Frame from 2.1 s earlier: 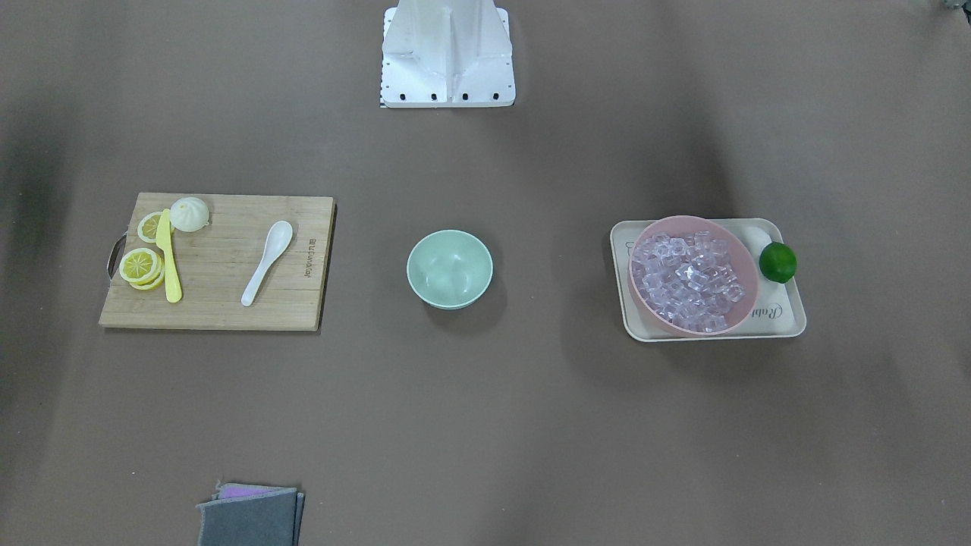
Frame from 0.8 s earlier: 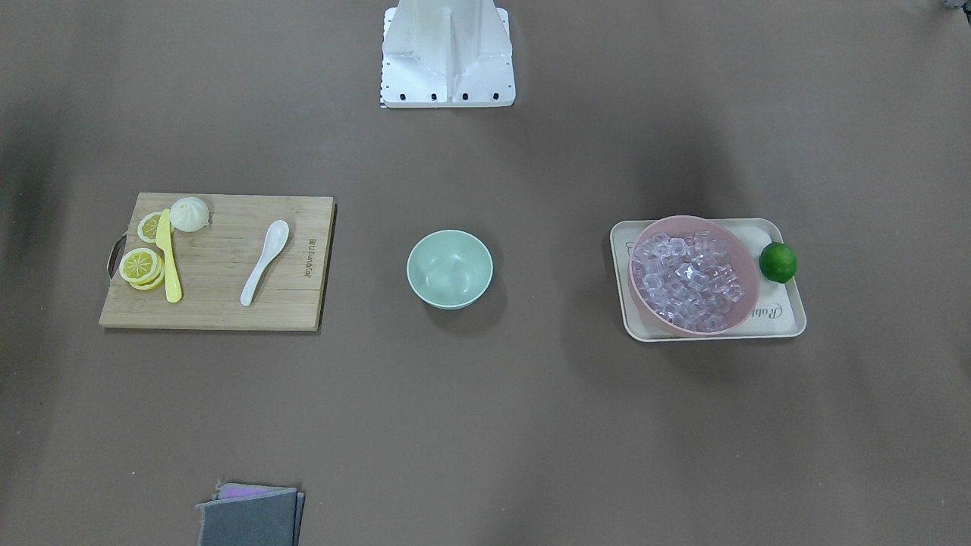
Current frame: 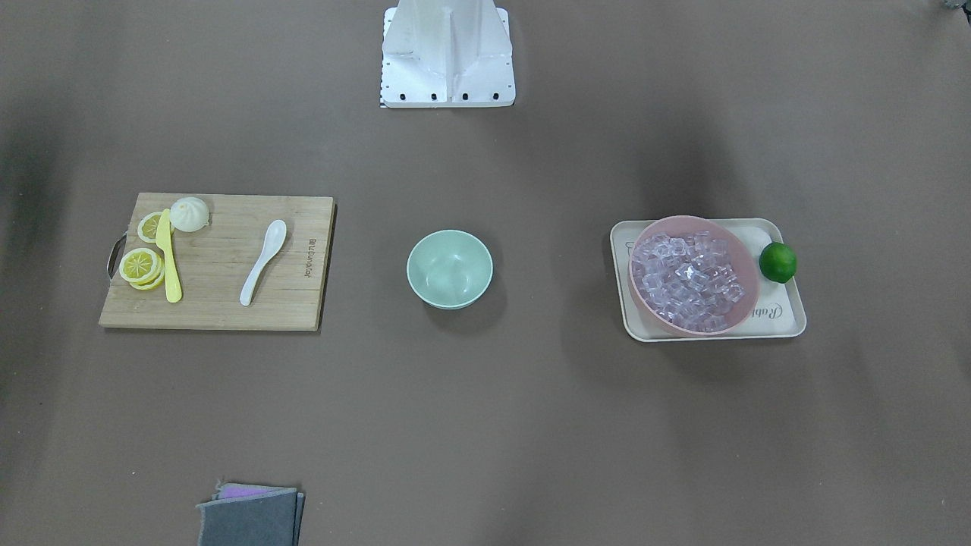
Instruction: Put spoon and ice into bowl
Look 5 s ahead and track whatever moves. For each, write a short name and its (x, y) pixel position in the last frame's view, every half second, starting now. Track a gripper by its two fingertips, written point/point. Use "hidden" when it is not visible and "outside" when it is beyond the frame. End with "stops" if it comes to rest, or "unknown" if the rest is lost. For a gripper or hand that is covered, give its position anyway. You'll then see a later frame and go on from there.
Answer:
white spoon: (267, 261) (267, 261) (267, 261) (267, 261) (267, 261) (267, 261) (267, 261) (267, 261) (267, 261) (265, 261) (302, 265)
robot's left gripper: outside outside outside outside outside (942, 226)/(887, 222) (820, 252)/(765, 248) (776, 264)/(719, 259) stops
robot's right gripper: outside outside outside outside outside (61, 241)/outside (234, 246)/(179, 249) (285, 253)/(242, 252) (287, 270)/(254, 267) (274, 273)/(257, 271) (271, 276)/(267, 275)

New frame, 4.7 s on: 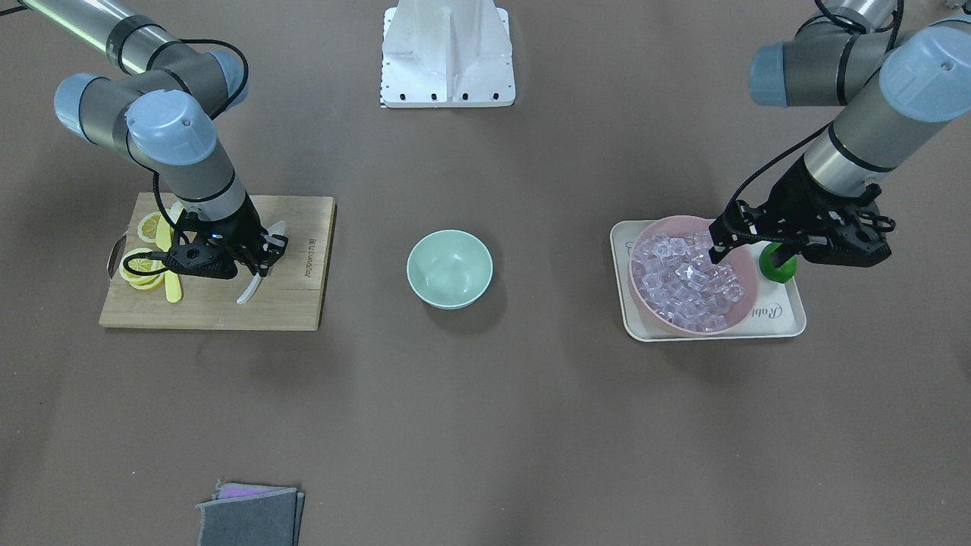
white spoon: (264, 261) (324, 267) (382, 273) (414, 280) (442, 285) stops
robot's left gripper: (771, 264)/(715, 260) (772, 264)/(715, 260) (772, 265)/(716, 261) (751, 265)/(696, 261) (732, 263)/(680, 258) (723, 265)/(676, 262) (710, 266)/(674, 263) (706, 267)/(674, 264) (699, 268)/(670, 265) (688, 267)/(676, 266) (680, 262)/(667, 260)
robot's right gripper: (267, 273)/(260, 273) (293, 278)/(289, 277) (385, 287)/(381, 286) (426, 286)/(422, 284) (435, 293)/(412, 286) (366, 305)/(314, 294) (226, 310)/(168, 307) (107, 302)/(45, 306) (67, 297)/(4, 303) (58, 298)/outside (48, 297)/outside

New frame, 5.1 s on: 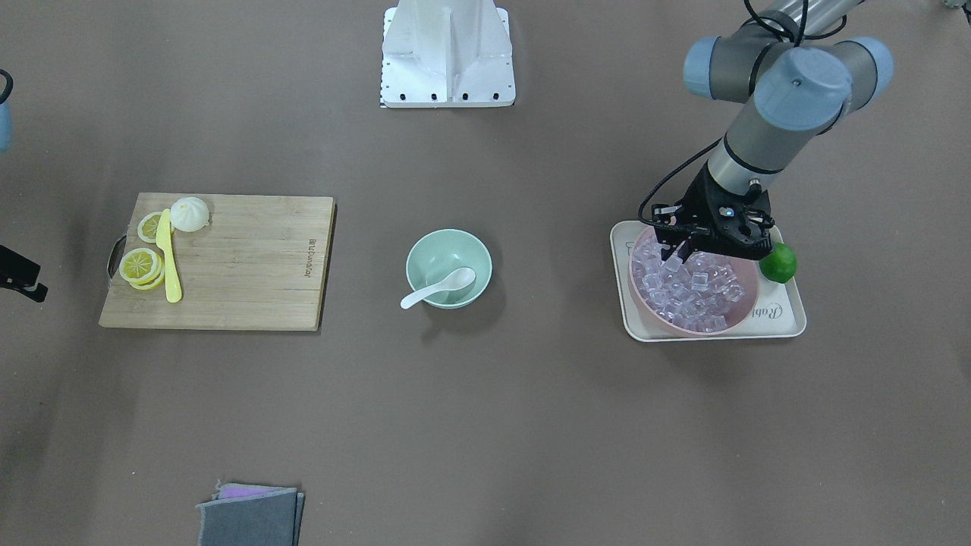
clear ice cube: (672, 262) (603, 261) (533, 264) (462, 268) stops
robot's left gripper: (678, 261)/(665, 259) (614, 259)/(601, 256) (508, 258)/(495, 257) (480, 256)/(459, 254) (577, 256)/(523, 251) (748, 271)/(685, 259) (904, 253)/(839, 242) outside/(913, 217) outside/(950, 206) outside/(962, 206) outside/(963, 208)
robot's right gripper: (42, 296)/outside (1, 287)/outside outside outside outside outside outside outside outside outside outside

